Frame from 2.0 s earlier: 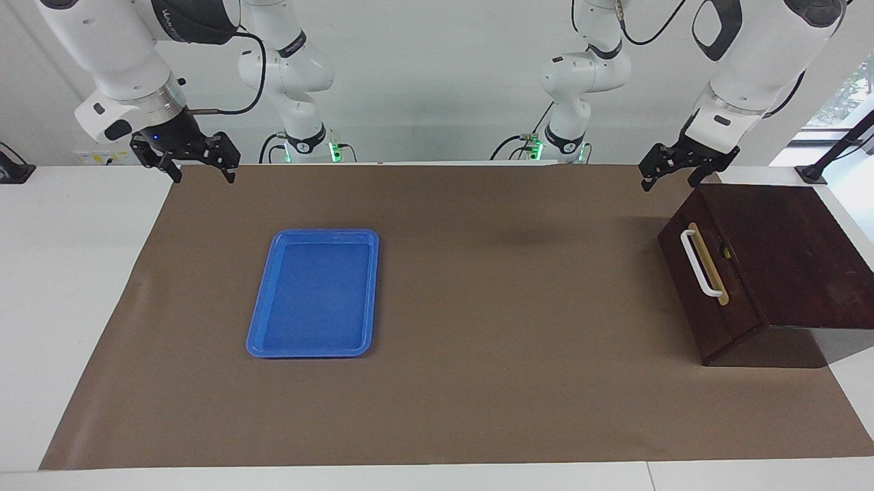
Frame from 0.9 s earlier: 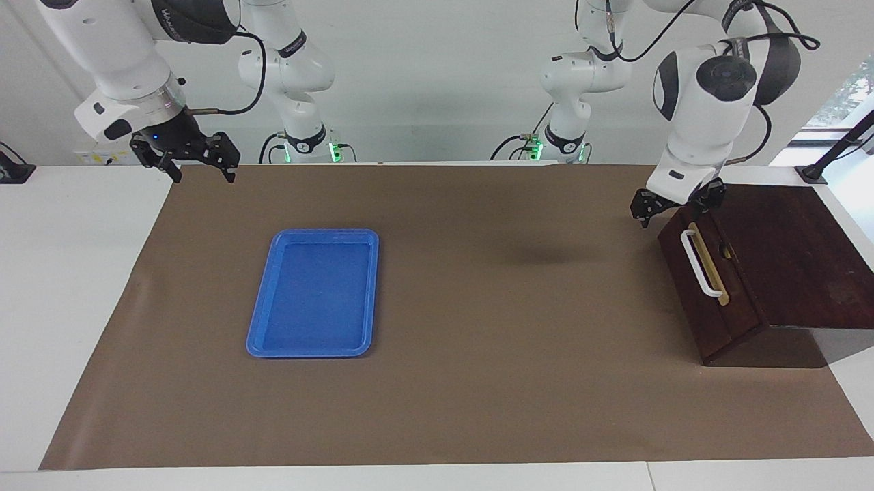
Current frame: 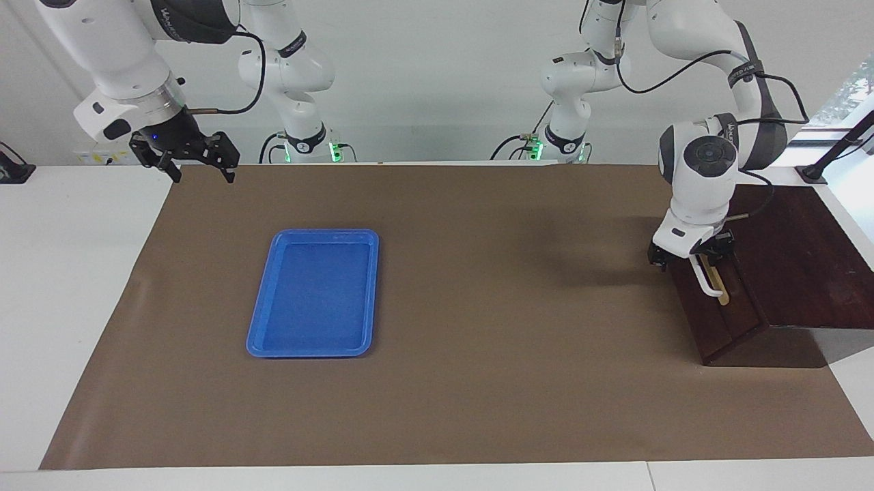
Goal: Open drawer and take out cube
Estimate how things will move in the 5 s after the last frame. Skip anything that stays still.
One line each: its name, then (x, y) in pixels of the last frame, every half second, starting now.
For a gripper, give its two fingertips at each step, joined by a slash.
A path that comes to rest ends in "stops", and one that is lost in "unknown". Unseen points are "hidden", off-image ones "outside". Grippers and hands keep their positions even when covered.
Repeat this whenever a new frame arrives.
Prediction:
yellow cube: hidden hidden (717, 255) (693, 256) (683, 256) stops
wooden drawer with white handle: (746, 267) (746, 267) (731, 268) (708, 268) (698, 269) stops
robot's left gripper: (665, 267)/(709, 261) (656, 268)/(699, 264) (638, 269)/(681, 266) (612, 267)/(655, 268) (603, 264)/(645, 265) (600, 253)/(645, 252) (646, 246)/(684, 230) (716, 258)/(718, 225) (705, 265)/(701, 231) (698, 269)/(691, 235) (692, 269)/(686, 240)

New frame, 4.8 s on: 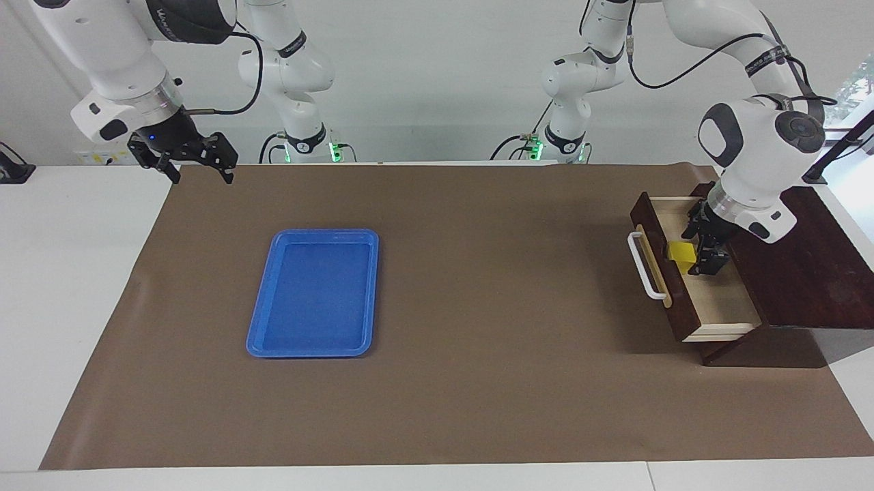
yellow cube: (681, 256) (681, 255) (692, 244) (648, 244) (571, 242) (529, 238) (522, 237) stops
robot's left gripper: (695, 271)/(687, 237) (688, 266)/(684, 246) (705, 258)/(699, 237) (664, 257)/(655, 234) (585, 251)/(575, 229) (539, 245)/(530, 223) stops
robot's right gripper: (178, 179)/(228, 180) (179, 180)/(229, 180) (205, 184)/(250, 185) (289, 184)/(319, 197) (376, 200)/(396, 223) (435, 216)/(448, 244) (473, 231)/(483, 265) (496, 232)/(506, 267) (504, 225)/(515, 261) (512, 220)/(524, 255) (518, 232)/(524, 253)

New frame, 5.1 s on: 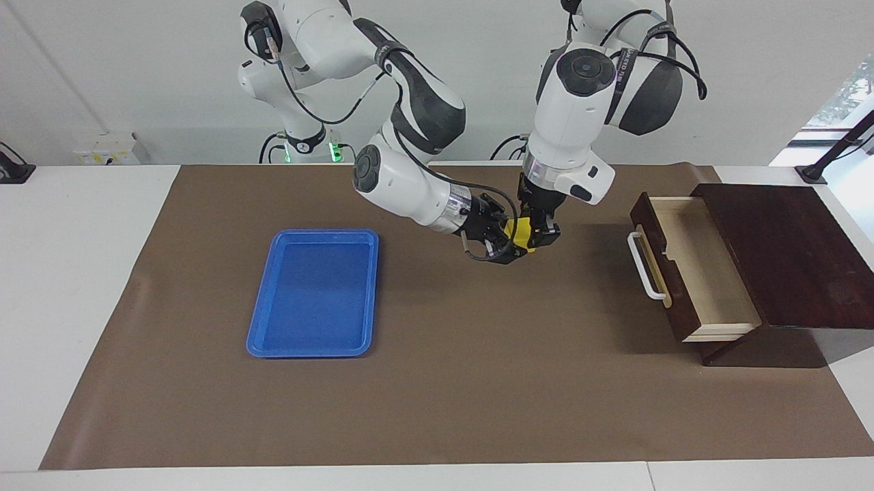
yellow cube: (520, 236) (517, 238) (482, 260) (408, 278) (335, 281) (319, 269) (306, 261) stops
wooden drawer with white handle: (696, 269) (696, 269) (696, 269) (696, 269) (701, 269) (722, 268) (739, 267) stops
robot's left gripper: (534, 245)/(526, 224) (534, 246)/(526, 224) (574, 256)/(560, 218) (630, 270)/(619, 234) (659, 275)/(650, 240) (683, 275)/(671, 241) (726, 272)/(712, 239) (724, 270)/(714, 237) (694, 242)/(703, 211) (672, 214)/(705, 198) (633, 212)/(672, 200)
robot's right gripper: (518, 232)/(524, 253) (518, 232)/(523, 254) (508, 241)/(512, 263) (404, 279)/(401, 305) (338, 276)/(337, 297) (310, 267)/(309, 285) (310, 258)/(310, 275) (306, 255)/(305, 273) (307, 254)/(307, 271) (305, 253)/(305, 270) (302, 247)/(301, 275)

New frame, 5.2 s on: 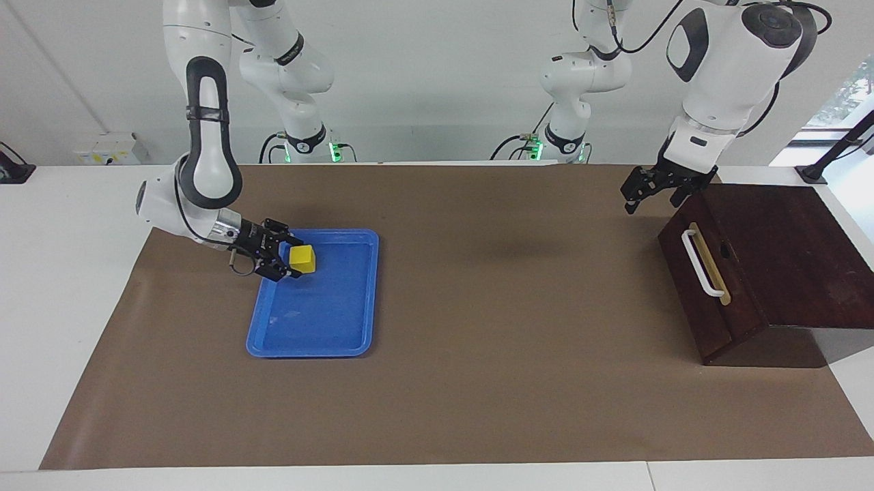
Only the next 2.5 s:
robot's right gripper: (302, 246)/(300, 275) (284, 234)/(288, 264) (254, 213)/(278, 231) (204, 195)/(250, 195) (184, 181)/(237, 175) (188, 187)/(239, 181)

